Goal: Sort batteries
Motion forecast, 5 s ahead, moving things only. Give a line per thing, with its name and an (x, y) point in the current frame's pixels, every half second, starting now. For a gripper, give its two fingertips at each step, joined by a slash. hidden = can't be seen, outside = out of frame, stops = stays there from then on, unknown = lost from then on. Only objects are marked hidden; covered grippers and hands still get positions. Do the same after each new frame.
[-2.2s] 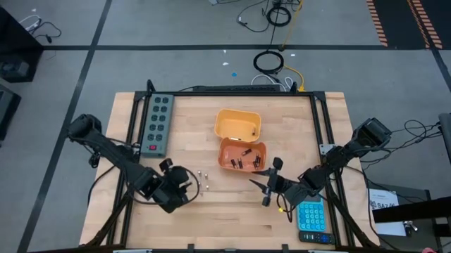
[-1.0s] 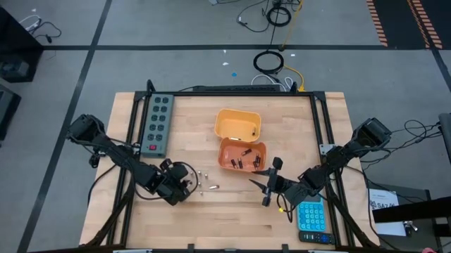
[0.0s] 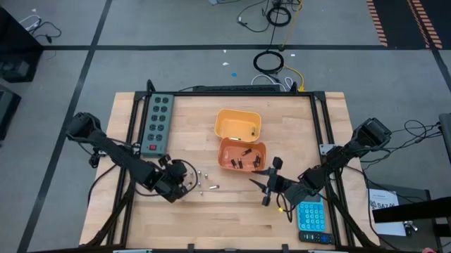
silver battery: hidden hidden (221, 130) (229, 127) (235, 127) (243, 126) stops
silver battery: (192, 174) hidden (192, 174) (192, 174) hidden hidden hidden hidden hidden (217, 137) (228, 130)
robot's left gripper: (186, 172)/(187, 174) (203, 142)/(204, 144) (218, 124)/(219, 126) (224, 126)/(227, 133) (205, 159)/(206, 168) (192, 165)/(195, 174) (191, 171)/(194, 179) (193, 167)/(194, 172) (197, 154)/(198, 156) (217, 133)/(218, 135) (220, 124)/(223, 132)

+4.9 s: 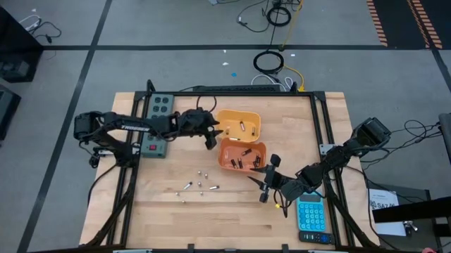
silver battery: (199, 173) hidden hidden hidden hidden hidden (223, 135) stops
robot's left gripper: (219, 123)/(223, 131) (208, 164)/(208, 173) (200, 166)/(200, 176) (202, 168)/(202, 176) (203, 157)/(203, 159) (215, 142)/(216, 144) (227, 124)/(227, 128) (223, 132)/(224, 142) (208, 170)/(209, 179) (206, 171)/(208, 180) (208, 175)/(209, 178)
robot's right gripper: (248, 176)/(250, 169) (248, 176)/(250, 169) (248, 176)/(250, 170) (248, 176)/(250, 170) (247, 173)/(250, 167) (245, 180)/(247, 174) (247, 187)/(250, 181) (249, 190)/(251, 184) (247, 186)/(249, 180) (244, 186)/(246, 179) (244, 185)/(246, 179)

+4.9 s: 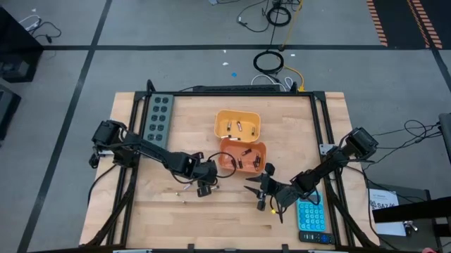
silver battery: (187, 186) (177, 180) (167, 181) (158, 184) hidden hidden hidden hidden hidden hidden hidden
silver battery: hidden (202, 193) (207, 198) stops
robot's left gripper: (209, 173)/(210, 179) (208, 167)/(208, 169) (224, 132)/(225, 135) (218, 120)/(221, 133) (172, 184)/(177, 194) (151, 190)/(158, 199) (153, 187)/(161, 193) (154, 182)/(162, 187) (158, 184)/(159, 184) (165, 178)/(166, 179) (190, 153)/(191, 154)

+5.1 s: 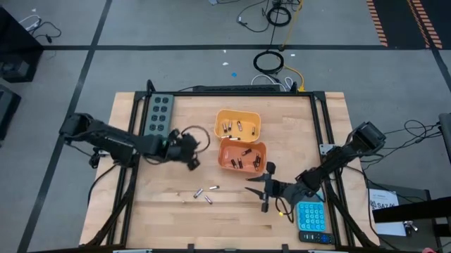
silver battery: hidden (215, 116) (223, 115) (229, 118) (232, 121) (237, 129) stops
robot's left gripper: (196, 146)/(196, 147) (212, 115)/(213, 116) (218, 116)/(219, 117) (227, 118)/(227, 119) (228, 119)/(229, 122) (225, 126)/(226, 133) (206, 170)/(207, 178) (187, 192)/(188, 201) (185, 198)/(186, 207) (186, 200)/(186, 209) (190, 199)/(191, 208)
robot's right gripper: (245, 187)/(246, 180) (250, 167)/(250, 167) (248, 147)/(248, 147) (247, 138)/(247, 138) (248, 136)/(248, 136) (246, 138)/(246, 138) (245, 158)/(245, 158) (248, 166)/(248, 166) (251, 172)/(251, 172) (252, 176)/(252, 176) (253, 177)/(253, 177)

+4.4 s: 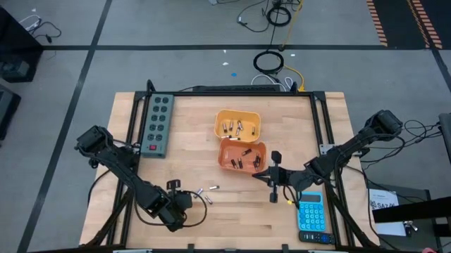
silver battery: hidden hidden hidden hidden hidden hidden hidden hidden (236, 129) (248, 133) (253, 134)
robot's left gripper: (186, 201)/(186, 209) (189, 198)/(190, 206) (189, 199)/(191, 207) (191, 196)/(194, 203) (193, 196)/(193, 197) (192, 189)/(193, 190) (209, 158)/(209, 159) (220, 148)/(220, 149) (232, 121)/(232, 122) (227, 120)/(228, 127) (212, 169)/(211, 177)
robot's right gripper: (252, 175)/(252, 175) (253, 177)/(253, 177) (253, 178)/(253, 178) (252, 179)/(252, 179) (250, 181)/(250, 181) (250, 181)/(250, 181) (248, 190)/(248, 190) (253, 191)/(253, 188) (250, 178)/(250, 176) (249, 170)/(249, 168) (247, 175)/(248, 173)

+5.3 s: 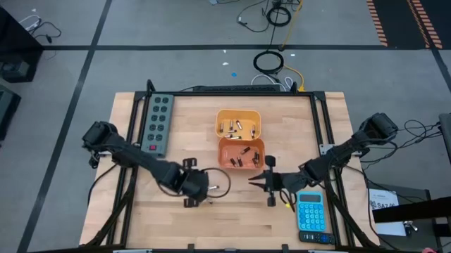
silver battery: (178, 194) hidden hidden hidden hidden hidden hidden hidden hidden (223, 132) (223, 132)
robot's left gripper: (200, 179)/(200, 187) (184, 190)/(186, 197) (172, 195)/(176, 202) (173, 191)/(177, 198) (178, 188)/(182, 194) (183, 180)/(186, 184) (186, 178)/(186, 179) (209, 144)/(210, 144) (228, 117)/(230, 121) (222, 150)/(222, 159) (208, 182)/(208, 192)

